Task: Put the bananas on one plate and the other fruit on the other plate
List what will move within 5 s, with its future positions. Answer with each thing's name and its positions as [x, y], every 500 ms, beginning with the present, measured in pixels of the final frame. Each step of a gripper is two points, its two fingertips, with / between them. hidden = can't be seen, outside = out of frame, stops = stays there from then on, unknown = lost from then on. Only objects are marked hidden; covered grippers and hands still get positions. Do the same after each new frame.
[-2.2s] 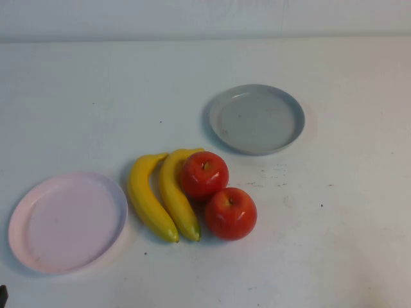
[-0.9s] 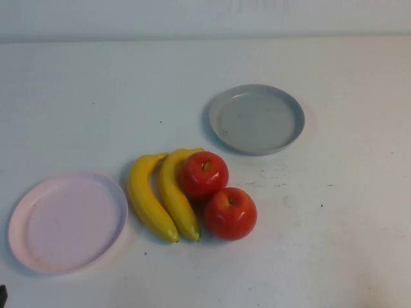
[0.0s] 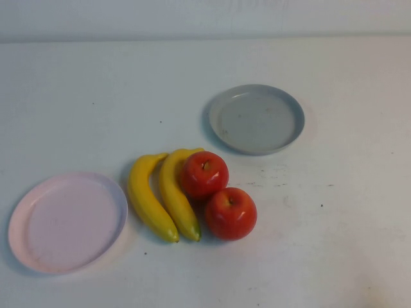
red apple: [231, 214] [231, 214] [231, 214] [231, 214] [231, 214] [231, 214] [231, 214] [231, 210] [138, 164] [79, 198] [66, 213]
robot's left gripper: outside [16, 253]/[16, 253] [97, 214]/[97, 214] [204, 192]/[204, 192] [226, 180]/[256, 210] [224, 183]/[245, 218] [226, 190]/[244, 225] [227, 188]/[243, 219] [126, 144]/[158, 162] [56, 190]/[94, 208] [45, 155]/[89, 173]

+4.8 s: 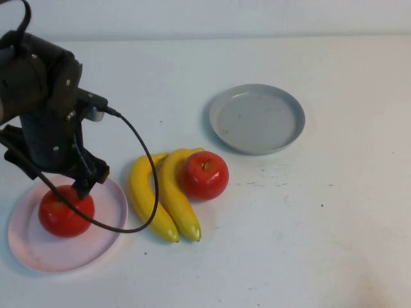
red apple: [66, 211] [66, 216] [67, 212] [68, 213] [69, 214] [69, 214] [69, 214] [68, 214] [59, 211] [51, 209] [35, 196]
red apple: [204, 175] [204, 175] [204, 175] [204, 175] [203, 175] [203, 175] [183, 141] [97, 194] [97, 201] [98, 209] [92, 224]
robot's left gripper: [40, 176]/[83, 194] [131, 147]/[172, 164] [201, 147]/[230, 174] [193, 151]/[217, 181] [195, 153]/[218, 183] [196, 156]/[215, 181] [170, 117]/[197, 144] [78, 172]/[112, 192] [93, 187]/[127, 203] [81, 191]/[114, 206] [78, 198]/[116, 216]

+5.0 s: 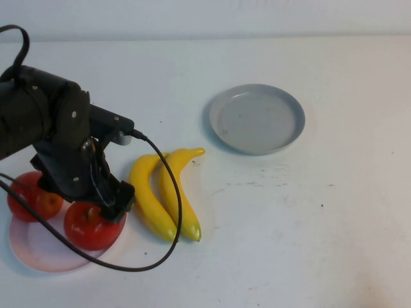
robot's left gripper: [78, 198]/[116, 216] [86, 166]/[126, 184] [158, 155]/[162, 156] [88, 214]/[89, 214] [84, 193]/[85, 194] outside outside outside stops

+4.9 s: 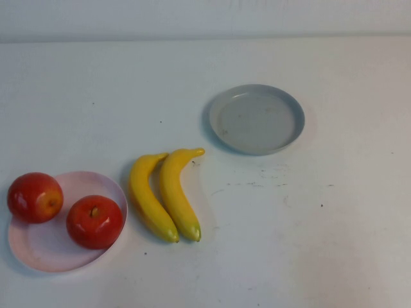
yellow banana: [177, 193] [177, 193] [177, 193] [177, 193] [186, 192] [194, 137] [272, 111] [268, 111] stops
robot's right gripper: outside [396, 238]/[396, 238] [244, 198]/[245, 198] [153, 188]/[179, 181] [171, 199]/[192, 192] [181, 146]/[199, 141] [259, 115]/[276, 114] [254, 115]/[274, 114] [231, 108]/[252, 105] [132, 171]/[153, 160] [139, 211]/[162, 193]

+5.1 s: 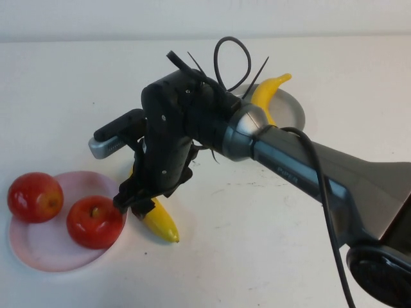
yellow banana: [148, 197] [148, 198] [180, 144] [208, 103] [219, 108] [230, 114] [239, 118] stops
robot's right gripper: [139, 212]/[162, 194] [145, 225]/[167, 207] [152, 213]/[167, 201] [215, 122]/[233, 118] [225, 127]/[242, 123] [227, 141]/[249, 136] [200, 83]/[215, 80] [253, 89]/[254, 88] [374, 179]/[374, 179] [379, 215]/[379, 215] outside

